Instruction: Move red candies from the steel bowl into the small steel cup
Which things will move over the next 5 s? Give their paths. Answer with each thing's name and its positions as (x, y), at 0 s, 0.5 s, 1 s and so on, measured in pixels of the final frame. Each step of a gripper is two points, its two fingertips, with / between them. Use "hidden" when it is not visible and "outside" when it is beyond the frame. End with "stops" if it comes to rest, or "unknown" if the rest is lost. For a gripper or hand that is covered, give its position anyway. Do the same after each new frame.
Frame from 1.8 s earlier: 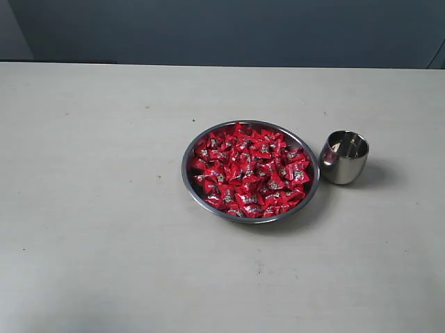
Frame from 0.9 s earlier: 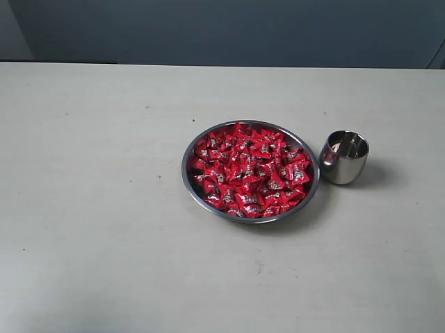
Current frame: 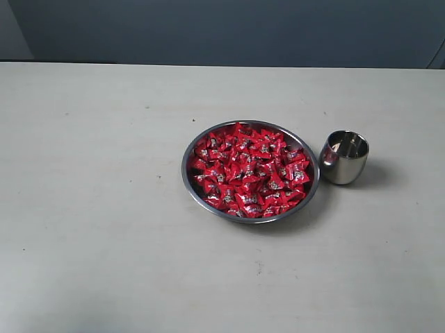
red wrapped candy: (248, 170) (248, 170) (248, 170) (248, 170) (248, 170) (256, 160) (264, 150) (318, 103) (334, 113) hidden hidden
robot's right gripper: outside outside outside (355, 172)/(372, 172) (262, 149)/(277, 143) (258, 164)/(273, 161) (261, 152)/(262, 152) (315, 84)/(315, 84) (334, 103)/(334, 103) (340, 124)/(340, 124) (332, 128)/(353, 126)

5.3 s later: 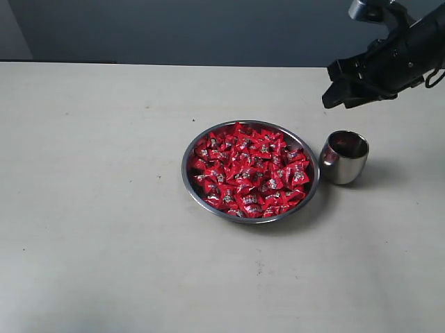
red wrapped candy: (235, 173) (235, 173) (235, 173) (235, 173) (261, 146) (304, 101) (351, 100) (345, 125) hidden hidden hidden
red wrapped candy: (244, 184) (244, 184) (244, 184) (244, 185) (247, 184) (252, 182) stops
robot's right gripper: (321, 103)/(342, 104) (258, 114)/(279, 109) (237, 156)/(256, 149) (232, 170)/(252, 164) (242, 176)/(242, 176) (280, 88)/(280, 88) (352, 91)/(352, 91) (345, 126)/(345, 126) (334, 130)/(352, 130) (283, 125)/(301, 123) (260, 172)/(276, 165)

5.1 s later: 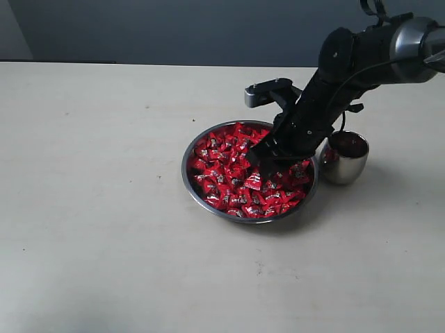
red wrapped candy: (273, 183) (296, 159) (339, 117) (344, 144) (351, 154) (355, 155) stops
robot's right gripper: (261, 176)/(277, 169) (269, 179)/(270, 178) (334, 109)/(334, 109) (344, 136)/(345, 136) (329, 131)/(348, 129) (263, 140)/(281, 137) (246, 179)/(266, 171) (252, 183)/(253, 183) (256, 152)/(257, 152) (241, 178)/(262, 172) (246, 184)/(247, 184)

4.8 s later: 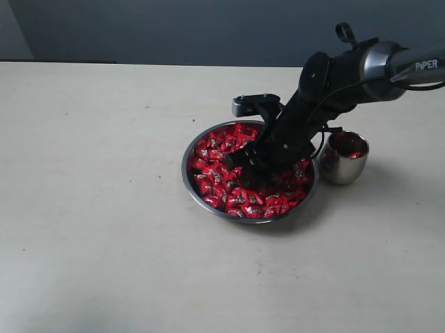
red wrapped candy: (248, 183) (244, 166) (308, 125) (343, 139) (347, 151) (347, 151) hidden hidden hidden hidden hidden
red wrapped candy: (275, 176) (275, 176) (275, 176) (275, 176) (275, 176) (275, 176) (275, 178) (283, 144) (308, 138) (337, 139) (347, 149)
robot's right gripper: (241, 185)/(256, 182) (253, 167)/(253, 167) (317, 125)/(317, 125) (352, 139)/(352, 139) (336, 137)/(355, 135) (272, 160)/(291, 154) (270, 179)/(279, 176) (281, 146)/(282, 146) (345, 128)/(346, 127) (347, 133)/(348, 133) (329, 138)/(350, 137)

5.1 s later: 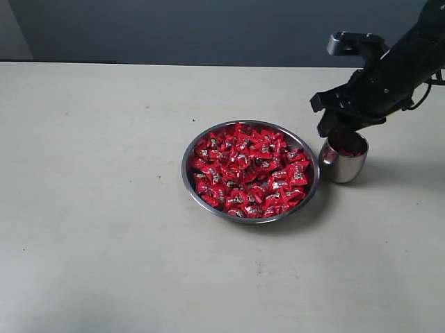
red wrapped candy: (263, 149) (263, 149) hidden (302, 104) (312, 114) (329, 131) (342, 145) stops
red wrapped candy: (241, 162) (241, 162) (241, 162) (241, 162) (241, 162) (241, 162) (241, 162) (241, 162) (241, 162) (239, 162) (249, 148)
robot's right gripper: (318, 135)/(339, 133) (253, 137)/(271, 133) (251, 153)/(271, 149) (274, 120)/(282, 117) (337, 124)/(347, 124) (340, 140)/(348, 140) (333, 141)/(354, 139) (294, 148)/(312, 145) (242, 146)/(258, 142) (229, 158)/(244, 154) (235, 146)/(236, 146)

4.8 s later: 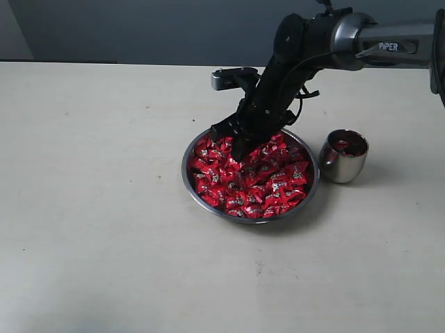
red wrapped candy: (236, 164) (277, 117) (330, 128) (350, 149) (351, 153) stops
red wrapped candy: (250, 171) (250, 171) (250, 171) (250, 171) (250, 171) (250, 171) (251, 173) (277, 137) (300, 115) (316, 125) (332, 136)
robot's right gripper: (234, 158)/(235, 158) (257, 109)/(257, 108) (349, 115)/(350, 115) (344, 133)/(361, 133) (313, 125)/(330, 127) (240, 158)/(260, 153) (238, 175)/(258, 170) (246, 151)/(247, 151) (318, 103)/(319, 103) (349, 128)/(350, 128) (334, 132)/(353, 131)

